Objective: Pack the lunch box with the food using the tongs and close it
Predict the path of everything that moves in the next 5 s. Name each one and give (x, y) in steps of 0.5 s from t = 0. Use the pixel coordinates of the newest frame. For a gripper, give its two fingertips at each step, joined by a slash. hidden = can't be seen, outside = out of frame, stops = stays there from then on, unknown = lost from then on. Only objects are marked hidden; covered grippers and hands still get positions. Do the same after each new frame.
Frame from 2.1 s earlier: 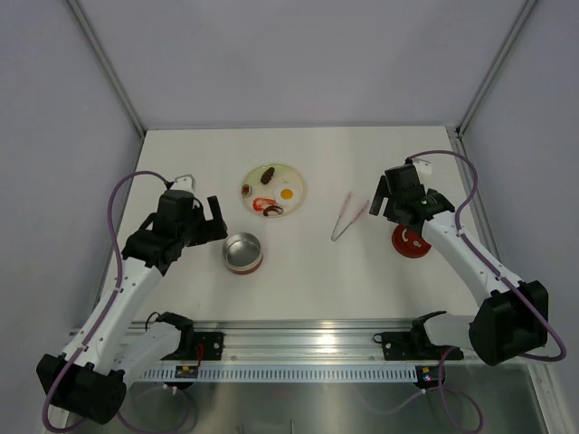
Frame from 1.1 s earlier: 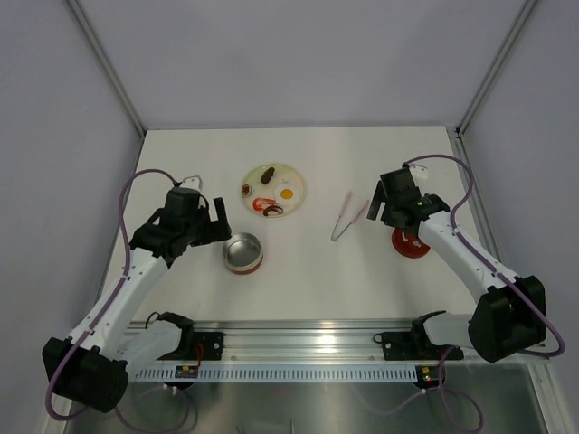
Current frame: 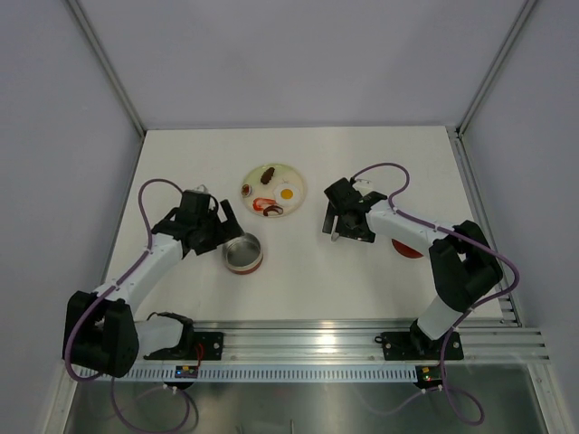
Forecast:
round steel lunch box with red base: (242, 253) (256, 249) (273, 244) stops
metal tongs with pink tips: (348, 216) (348, 216) (348, 216) (348, 216) (346, 218) (338, 221) (330, 223) (315, 213) (306, 205) (308, 205) (314, 206)
robot's left gripper: (216, 246)/(243, 233) (235, 256)/(260, 243) (255, 248)/(280, 241) (248, 232)/(275, 227) (233, 229)/(261, 221) (224, 224)/(251, 213) (226, 224)/(253, 213) (225, 215)/(251, 204) (224, 199)/(247, 183) (228, 197)/(246, 179) (244, 186)/(259, 169)
robot's right gripper: (333, 231)/(361, 237) (331, 232)/(359, 238) (331, 225)/(359, 232) (333, 225)/(356, 231) (340, 222)/(347, 223) (339, 231)/(344, 231) (327, 235)/(332, 234) (316, 218)/(322, 216) (302, 210)/(307, 209) (307, 215)/(313, 214) (311, 212)/(318, 211)

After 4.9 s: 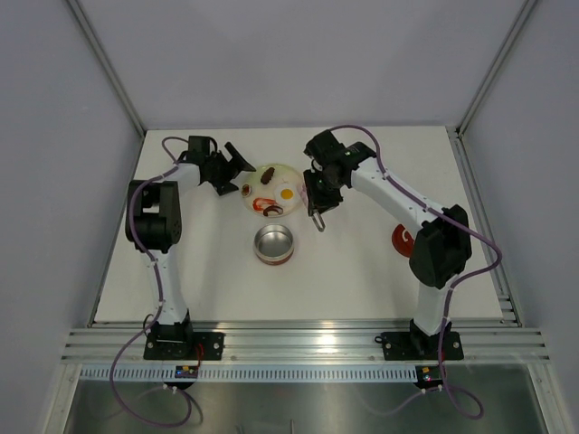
metal tongs with pink tips: (313, 207) (316, 204) (319, 201) (314, 206) (314, 208) (316, 209) (321, 205) (318, 199) (310, 191) (305, 187) (303, 188)
pale green round plate: (273, 190) (287, 191) (303, 194) stops
dark brown toy sea cucumber: (267, 175) (281, 177) (295, 180) stops
toy fried egg: (287, 193) (301, 194) (318, 195) stops
red-orange toy shrimp: (264, 203) (279, 205) (296, 209) stops
curved dark red toy tentacle: (272, 211) (288, 211) (306, 214) stops
small toy sushi roll: (246, 190) (261, 191) (279, 196) stops
robot's left gripper: (239, 187)/(255, 170) (263, 190)/(279, 173) (264, 196)/(281, 180) (241, 179)/(261, 164) (239, 178)/(259, 163) (238, 183)/(259, 168) (238, 186)/(259, 171) (238, 186)/(259, 172) (237, 189)/(259, 174) stops
robot's right gripper: (311, 213)/(317, 213) (311, 210)/(320, 209) (318, 206)/(330, 207) (312, 206)/(323, 208) (315, 206)/(326, 207) (317, 211)/(328, 213) (320, 204)/(328, 205) (315, 193)/(322, 194) (307, 189)/(316, 190) (302, 190)/(312, 191) (300, 190)/(311, 192)

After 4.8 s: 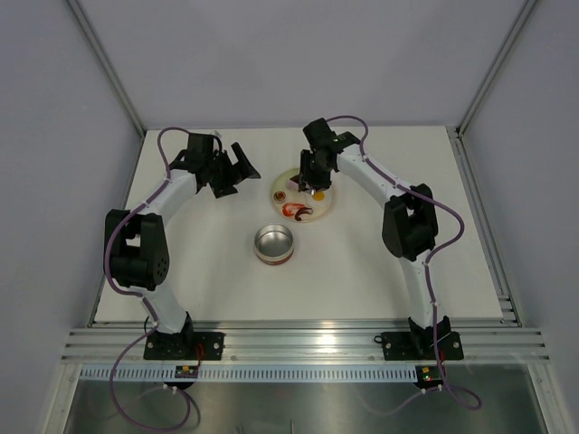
metal tongs with pink tips: (302, 187) (305, 188) (308, 190) (308, 195) (307, 200) (307, 200) (307, 200) (307, 199) (309, 198) (317, 187) (346, 220)
robot's right gripper: (300, 190)/(311, 192) (298, 186)/(310, 188) (307, 195)/(318, 196) (308, 192)/(320, 193) (303, 188)/(315, 189) (312, 207)/(323, 208) (315, 210)/(321, 211) (316, 210)/(319, 210) (317, 210)/(317, 210) (321, 197)/(321, 197) (363, 229)/(363, 229)

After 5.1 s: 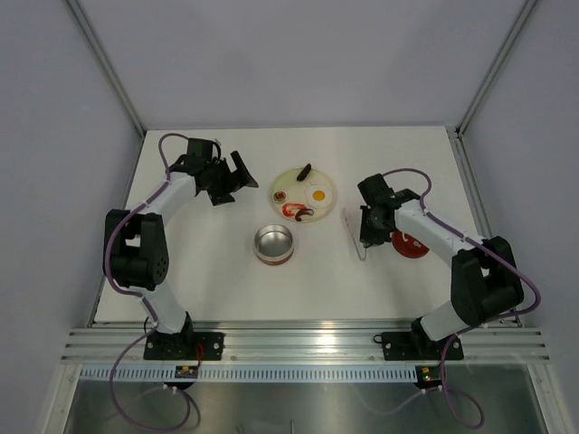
metal tongs with pink tips: (356, 234) (356, 239) (355, 241) (355, 241) (353, 241) (353, 241) (342, 226) (321, 208) (316, 200) (317, 190) (313, 184)
robot's right gripper: (366, 245)/(366, 245) (354, 247)/(375, 251) (346, 253)/(373, 257) (345, 249)/(371, 254) (339, 248)/(362, 251) (352, 252)/(358, 253) (346, 235)/(352, 235) (319, 217)/(324, 217) (317, 209)/(322, 209) (317, 196)/(322, 197) (312, 190)/(316, 191)

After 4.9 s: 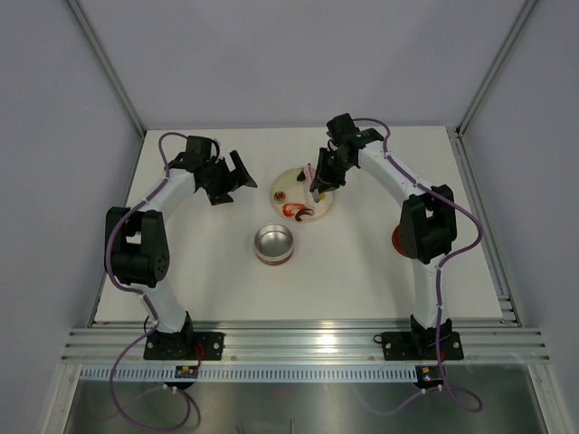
metal tongs with pink tips: (313, 184) (314, 185) (313, 189) (312, 187) (311, 184) (308, 186) (307, 187) (309, 191) (312, 189) (318, 194) (350, 227)
robot's right gripper: (312, 190)/(317, 192) (313, 190)/(317, 192) (314, 197)/(319, 197) (316, 195)/(322, 196) (311, 191)/(319, 191) (309, 192)/(318, 193) (306, 194)/(315, 196) (309, 199)/(316, 201) (312, 198)/(318, 199) (318, 202)/(322, 203) (350, 237)/(355, 237)

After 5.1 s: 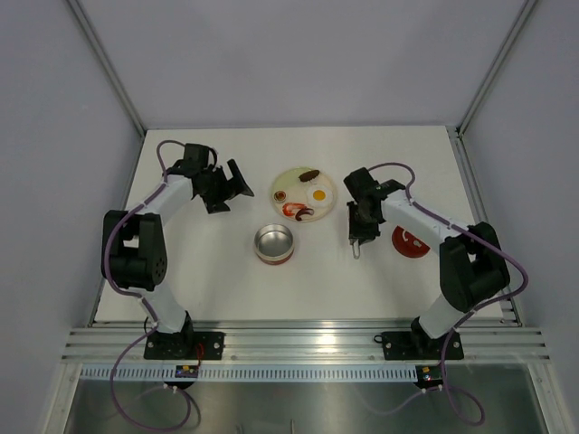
metal tongs with pink tips: (355, 231) (357, 240) (357, 241) (358, 235) (341, 226) (336, 220) (332, 220) (329, 218) stops
robot's right gripper: (353, 242)/(358, 243) (351, 252)/(364, 254) (348, 252)/(366, 257) (358, 252)/(358, 252) (346, 234)/(346, 234) (345, 231)/(346, 231) (340, 229)/(342, 228) (334, 228)/(338, 225) (335, 227)/(340, 224) stops

